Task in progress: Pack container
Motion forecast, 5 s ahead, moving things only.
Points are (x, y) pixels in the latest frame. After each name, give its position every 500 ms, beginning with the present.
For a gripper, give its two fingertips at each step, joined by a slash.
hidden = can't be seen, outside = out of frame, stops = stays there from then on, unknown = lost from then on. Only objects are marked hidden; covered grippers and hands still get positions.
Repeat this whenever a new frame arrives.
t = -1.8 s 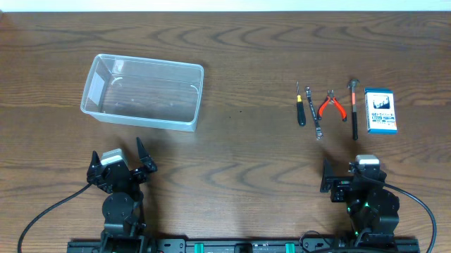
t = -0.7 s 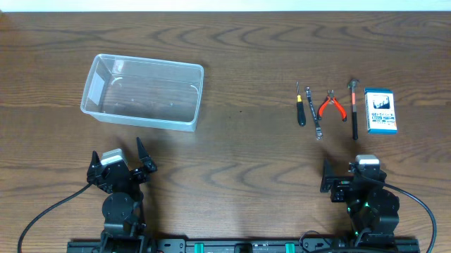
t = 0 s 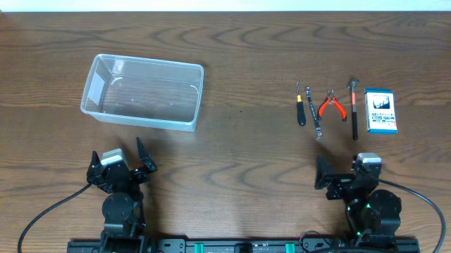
clear plastic container: (143, 92) (143, 92) (143, 92) (143, 92) (143, 92) (143, 92) (143, 92) (143, 92) (148, 94) (167, 99) (195, 98)
robot's right gripper: (320, 157)/(354, 156) (305, 160)/(332, 156) (281, 115)/(315, 103) (229, 91)/(261, 78) (198, 101)/(231, 103) (187, 104)/(217, 104) (171, 81)/(207, 75) (183, 95)/(212, 93) (199, 103)/(209, 104) (220, 115)/(228, 115) (252, 114)/(252, 114)

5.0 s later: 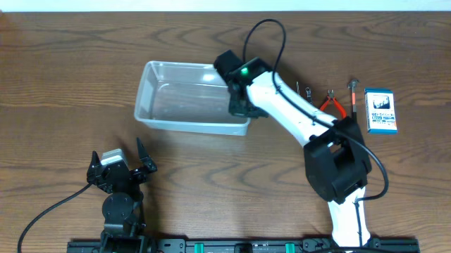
clear plastic container: (195, 98) (207, 99) (220, 100) (226, 100) stops
blue and white box: (381, 110) (381, 110) (381, 110) (381, 110) (381, 110) (381, 110) (381, 110) (381, 110) (383, 109) (365, 96) (271, 52)
robot's right gripper: (252, 114)/(252, 114) (271, 106)/(275, 106) (279, 108)/(283, 108) (272, 109)/(291, 109) (293, 55)/(323, 55) (375, 66)/(409, 73) (367, 93)/(399, 99) (362, 106)/(393, 112) (368, 107)/(388, 113) (376, 80)/(398, 87) (238, 64)/(255, 44)

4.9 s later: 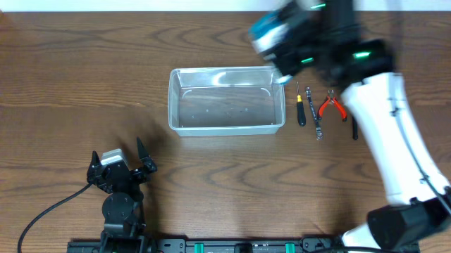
blue and white box: (272, 49) (266, 75) (259, 101) (259, 106) stops
small hammer: (354, 108) (354, 108) (354, 108) (354, 108) (354, 108) (354, 108) (354, 108) (354, 108) (344, 94) (323, 64) (262, 82)
robot's right gripper: (255, 56)/(274, 39) (228, 86)/(246, 73) (244, 95)/(267, 94) (250, 98)/(272, 99) (250, 96)/(278, 97) (348, 53)/(384, 60) (348, 91)/(374, 96) (346, 99)/(362, 101) (351, 102)/(352, 102) (333, 59)/(334, 59) (206, 85)/(206, 85)

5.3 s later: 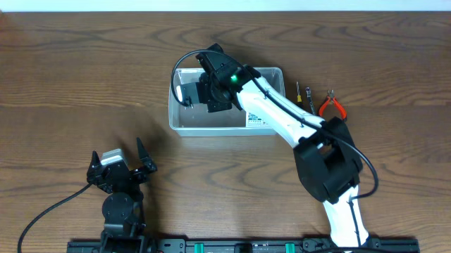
small hammer: (217, 98) (218, 90) stops
red-handled pliers: (332, 106) (332, 106) (332, 106) (332, 106) (333, 107) (334, 108) (311, 101) (241, 80) (212, 95) (203, 109) (201, 111)
robot's right gripper: (204, 96)/(203, 96) (205, 92)/(205, 80) (250, 61)/(272, 43) (344, 86)/(369, 88) (331, 109)/(346, 109) (339, 111)/(340, 111) (341, 104)/(342, 104) (248, 56)/(249, 55) (217, 86)/(217, 85) (205, 104)/(205, 100) (232, 83)/(247, 60)

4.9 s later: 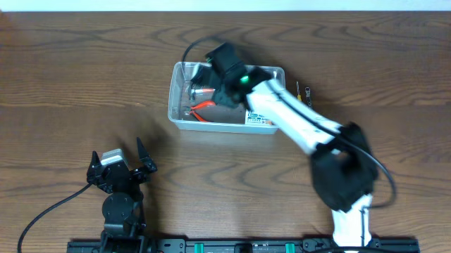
silver wrench: (311, 113) (311, 113) (311, 113) (311, 113) (311, 103) (310, 91) (309, 79) hidden hidden (218, 111) (218, 111)
robot's right gripper: (222, 93)/(231, 71) (349, 50)/(379, 51) (318, 103)/(336, 106) (312, 110)/(325, 109) (309, 111)/(320, 110) (315, 119)/(315, 119) (316, 100)/(316, 100) (232, 87)/(232, 87) (220, 105)/(220, 105) (233, 92)/(249, 72) (313, 71)/(336, 72)

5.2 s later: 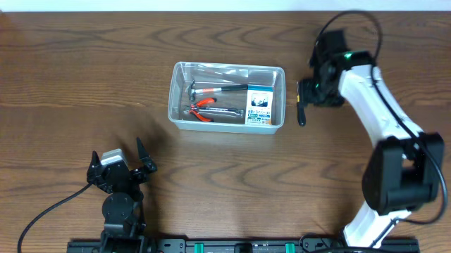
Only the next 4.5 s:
black and yellow screwdriver: (300, 105) (300, 105) (287, 70) (274, 34) (236, 72) (213, 96) stops
robot's right gripper: (301, 101)/(321, 102) (295, 116)/(308, 117) (303, 115)/(307, 115) (266, 48)/(270, 46) (217, 89)/(219, 84) (220, 88)/(238, 59) (283, 65)/(321, 49) (318, 91)/(377, 59) (365, 150)/(430, 117) (357, 135)/(411, 124)

